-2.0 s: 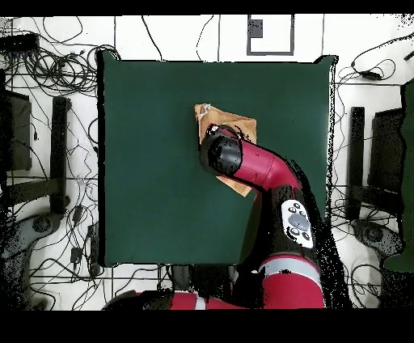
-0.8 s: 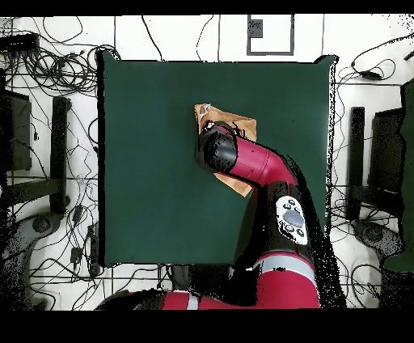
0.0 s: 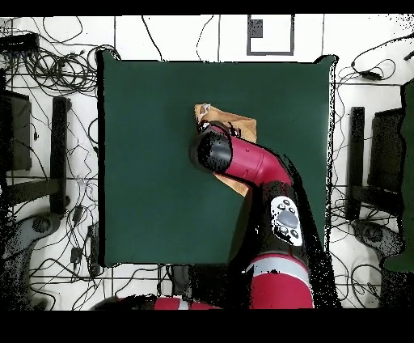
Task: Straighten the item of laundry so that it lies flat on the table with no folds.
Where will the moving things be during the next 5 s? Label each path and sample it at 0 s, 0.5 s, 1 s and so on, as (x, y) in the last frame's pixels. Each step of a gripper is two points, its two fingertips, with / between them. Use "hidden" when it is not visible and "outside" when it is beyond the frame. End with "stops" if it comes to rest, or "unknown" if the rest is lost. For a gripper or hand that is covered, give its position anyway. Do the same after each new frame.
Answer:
gripper: (214, 123)/(227, 127) (207, 118)/(220, 122) (203, 117)/(216, 120) (203, 119)/(216, 122) (203, 119)/(216, 123) (202, 120)/(216, 123) (202, 123)/(215, 126) (200, 128)/(213, 131) (198, 133)/(211, 136) stops

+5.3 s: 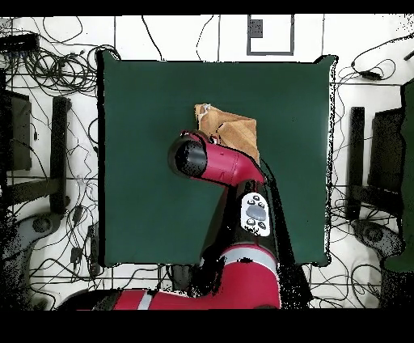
gripper: (197, 134)/(210, 136) (194, 135)/(207, 137) (195, 134)/(207, 137) (195, 135)/(207, 137) (195, 135)/(207, 137) (195, 135)/(207, 138) (194, 136)/(206, 139) (194, 136)/(206, 139) (198, 137)/(203, 138) stops

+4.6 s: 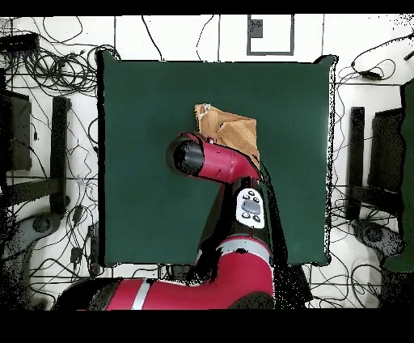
orange towel: (230, 146) (230, 146) (230, 146) (233, 147) (236, 148) (238, 149) (240, 149) (241, 149) (241, 149) (243, 148) (247, 146)
gripper: (201, 138)/(201, 138) (201, 138)/(201, 138) (204, 137)/(204, 137) (221, 134)/(221, 134) (237, 135)/(237, 135) (249, 139)/(249, 139) (255, 135)/(255, 135) (258, 131)/(258, 131) (259, 134)/(259, 134) (264, 128)/(264, 128) (271, 118)/(271, 118)

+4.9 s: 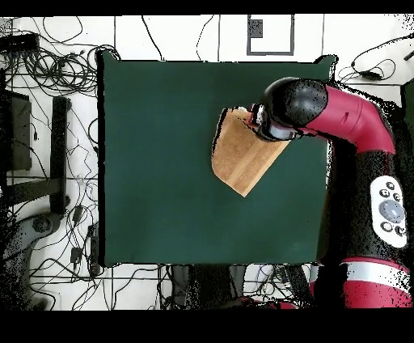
orange towel: (246, 147) (250, 144) (251, 142) (251, 136) (252, 124) (253, 110) (253, 101) (253, 99) (253, 99) (252, 101) (250, 103)
gripper: (268, 121)/(268, 121) (273, 114)/(273, 114) (270, 111)/(270, 111) (260, 101)/(260, 101) (260, 82)/(260, 82) (266, 68)/(266, 68) (272, 52)/(272, 52) (268, 53)/(268, 53) (268, 54)/(268, 54) (266, 57)/(266, 57) (260, 64)/(260, 64)

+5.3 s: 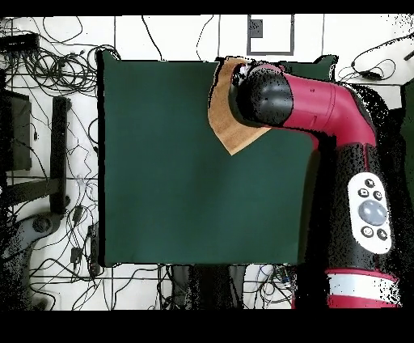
orange towel: (250, 104) (249, 106) (248, 108) (247, 111) (247, 115) (244, 122) (241, 127) (240, 130) (236, 132) (231, 138) (225, 147)
gripper: (259, 65)/(259, 65) (257, 71)/(257, 71) (255, 78)/(255, 78) (250, 88)/(250, 88) (245, 99)/(245, 99) (241, 113)/(241, 113) (235, 134)/(235, 134) (227, 147)/(227, 147) (219, 154)/(219, 154) (203, 161)/(203, 161) (190, 177)/(190, 177)

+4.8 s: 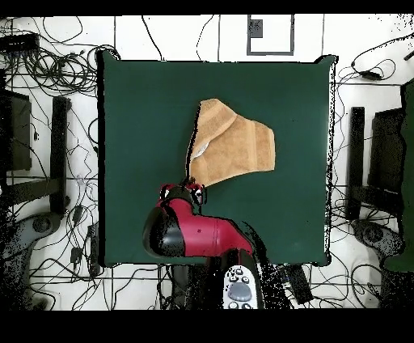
orange towel: (228, 143) (218, 154) (208, 163) (205, 165) (205, 164) (203, 165) (197, 166) (192, 167) stops
gripper: (189, 178)/(189, 178) (177, 186)/(177, 186) (158, 193)/(158, 193) (158, 192)/(158, 192) (160, 189)/(160, 189) (151, 185)/(151, 185) (142, 180)/(142, 180) (132, 174)/(132, 174) (133, 171)/(133, 171) (137, 161)/(148, 167) (147, 155)/(159, 162)

